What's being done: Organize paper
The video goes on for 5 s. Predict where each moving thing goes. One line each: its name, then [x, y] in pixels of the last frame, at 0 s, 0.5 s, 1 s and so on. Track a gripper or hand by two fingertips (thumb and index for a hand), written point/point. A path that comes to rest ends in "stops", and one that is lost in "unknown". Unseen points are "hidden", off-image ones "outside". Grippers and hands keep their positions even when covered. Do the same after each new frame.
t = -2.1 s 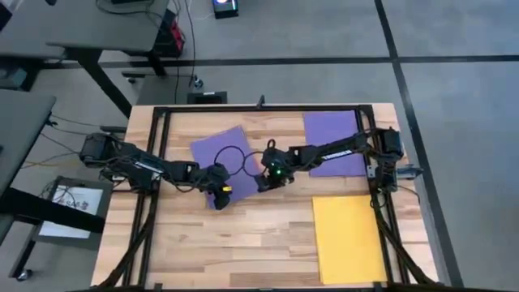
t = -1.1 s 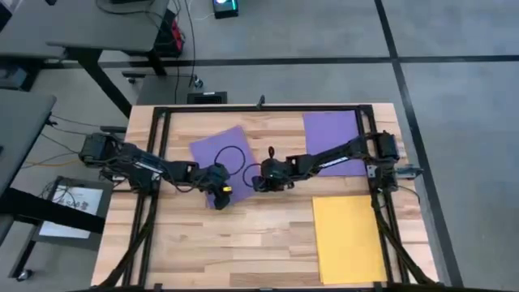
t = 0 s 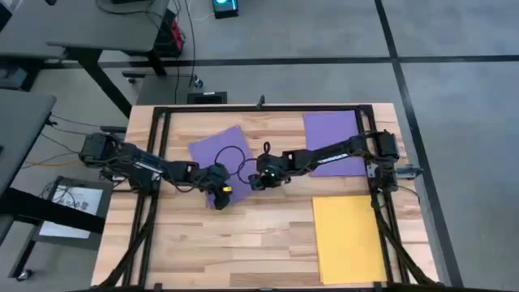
purple paper sheet: [225, 165] [225, 165] [225, 165] [225, 165] [225, 165] [224, 166] [223, 168] [218, 170] stops
left gripper: [225, 187]/[227, 185] [225, 187]/[227, 185] [225, 187]/[227, 185] [225, 187]/[227, 186] [225, 187]/[227, 186] [225, 187]/[227, 186] [225, 188]/[228, 186] [225, 189]/[228, 187] [224, 188]/[227, 187] [227, 169]/[229, 167] [230, 146]/[232, 143]
right gripper: [258, 189]/[253, 178] [257, 189]/[251, 178] [257, 189]/[251, 178] [257, 190]/[251, 178] [256, 193]/[252, 181] [253, 194]/[250, 183] [251, 193]/[248, 183] [248, 190]/[246, 181] [243, 190]/[241, 184] stops

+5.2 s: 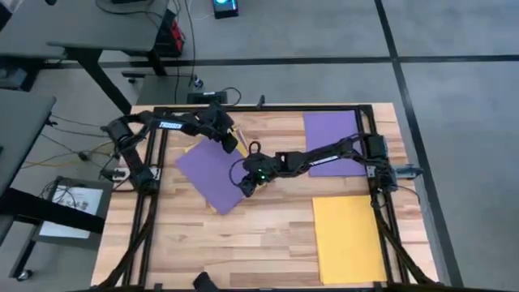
purple paper sheet: [217, 173] [223, 171] [242, 171] [250, 168] [251, 168] [259, 176] [267, 185] [268, 186] [269, 188] [270, 189] [268, 195]
yellow paper sheet: [221, 168] [224, 167] [232, 167] [228, 164] [224, 161] [221, 158] stops
purple paper sheet: [222, 166] [225, 165] [232, 166] [229, 163] [224, 160] [222, 158] stops
left gripper: [232, 136]/[233, 134] [232, 136]/[233, 134] [228, 137]/[229, 134] [222, 134]/[223, 132] [217, 134]/[218, 131] [213, 137]/[214, 135] [210, 141]/[211, 139] [221, 157]/[222, 155] [232, 174]/[234, 171] [243, 190]/[245, 187] [242, 192]/[244, 189]
right gripper: [241, 188]/[238, 185] [247, 187]/[244, 183] [262, 181]/[259, 178] [266, 185]/[264, 182] [258, 182]/[255, 179] [262, 187]/[260, 184] [266, 192]/[264, 189] [277, 193]/[274, 188] [288, 194]/[285, 187] [298, 195]/[295, 187] [288, 197]/[286, 193]

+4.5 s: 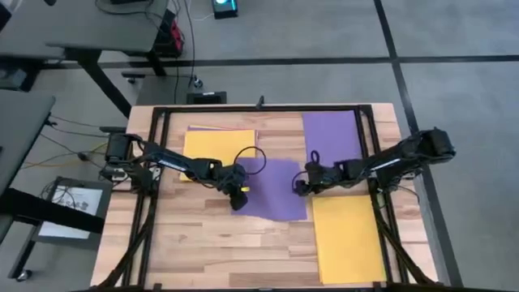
purple paper sheet: [270, 189] [268, 195] [268, 212] [266, 212] [271, 216] [275, 215] [281, 213] [283, 212] [290, 198] [300, 178] [317, 159]
left gripper: [243, 190]/[245, 187] [242, 192]/[244, 189] [238, 199]/[241, 198] [242, 205]/[244, 203] [250, 218]/[252, 216] [253, 213]/[255, 211] [255, 213]/[257, 210] [256, 213]/[258, 211] [247, 200]/[249, 197] [232, 178]/[235, 175] [224, 163]/[227, 161]
right gripper: [298, 195]/[295, 187] [288, 197]/[286, 193] [290, 189]/[287, 184] [291, 198]/[287, 193] [289, 201]/[284, 196] [287, 206]/[282, 203] [289, 204]/[283, 202] [287, 204]/[283, 202] [296, 190]/[293, 188] [314, 167]/[311, 165] [332, 149]/[330, 146]

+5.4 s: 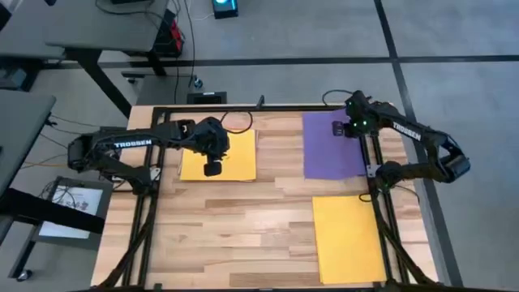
left gripper: [221, 157]/[224, 154] [220, 157]/[223, 154] [219, 158]/[222, 155] [218, 158]/[221, 156] [217, 162]/[219, 160] [215, 169]/[217, 166] [220, 171]/[222, 169] [224, 173]/[226, 170] stops
right gripper: [347, 136]/[345, 133] [347, 138]/[344, 132] [348, 135]/[345, 126] [351, 127]/[348, 117] [320, 142]/[316, 131] [264, 171]/[260, 161] [258, 173]/[255, 162] [257, 174]/[253, 163] [255, 172]/[252, 163] [254, 171]/[251, 162] [251, 170]/[248, 163]
human hand on the left: outside outside outside outside outside outside [417, 55]/[409, 59] [430, 114]/[421, 116] outside outside outside
human hand on the right: outside outside outside outside outside [487, 2]/[493, 2] [509, 41]/[516, 45] outside outside outside outside

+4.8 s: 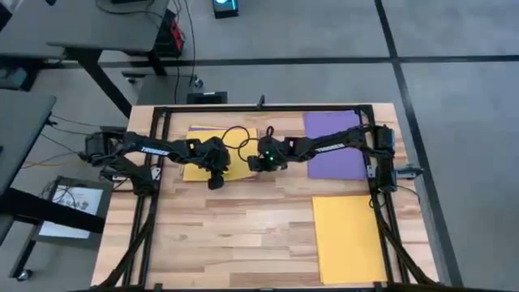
yellow paper sheet: [221, 155] [221, 155] [240, 155] [262, 155] [286, 165] [313, 214] [341, 263] [346, 240] stops
left gripper: [224, 173]/[226, 170] [224, 173]/[226, 170] [224, 166]/[226, 164] [224, 158]/[226, 155] [224, 153]/[227, 150] [226, 163]/[228, 160] [228, 173]/[230, 170] [230, 169]/[233, 166] stops
right gripper: [253, 170]/[250, 162] [248, 168]/[246, 164] [265, 164]/[263, 161] [288, 159]/[286, 156] [311, 164]/[309, 161] [334, 207]/[332, 205] [358, 251]/[356, 249] [357, 208]/[354, 206] [351, 208]/[341, 200] [353, 207]/[342, 198] [349, 210]/[338, 200]

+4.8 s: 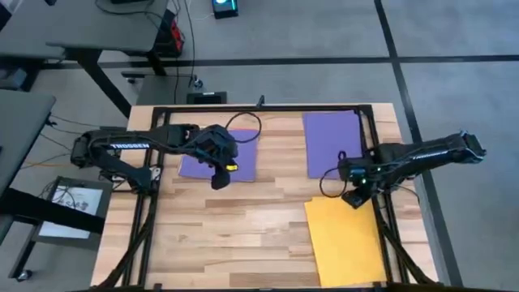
left gripper: [234, 170]/[237, 167] [232, 168]/[234, 166] [229, 167]/[231, 165] [226, 166]/[229, 164] [224, 165]/[226, 163] [221, 165]/[223, 162] [219, 164]/[222, 162] [217, 169]/[219, 166] stops
right gripper: [354, 207]/[342, 197] [342, 214]/[332, 205] [330, 220]/[322, 213] [318, 227]/[312, 221] [297, 209]/[292, 201] [276, 191]/[272, 181] [258, 176]/[255, 165] [256, 178]/[253, 166] [253, 178]/[251, 168] [250, 178]/[248, 170] [247, 178]/[244, 173]

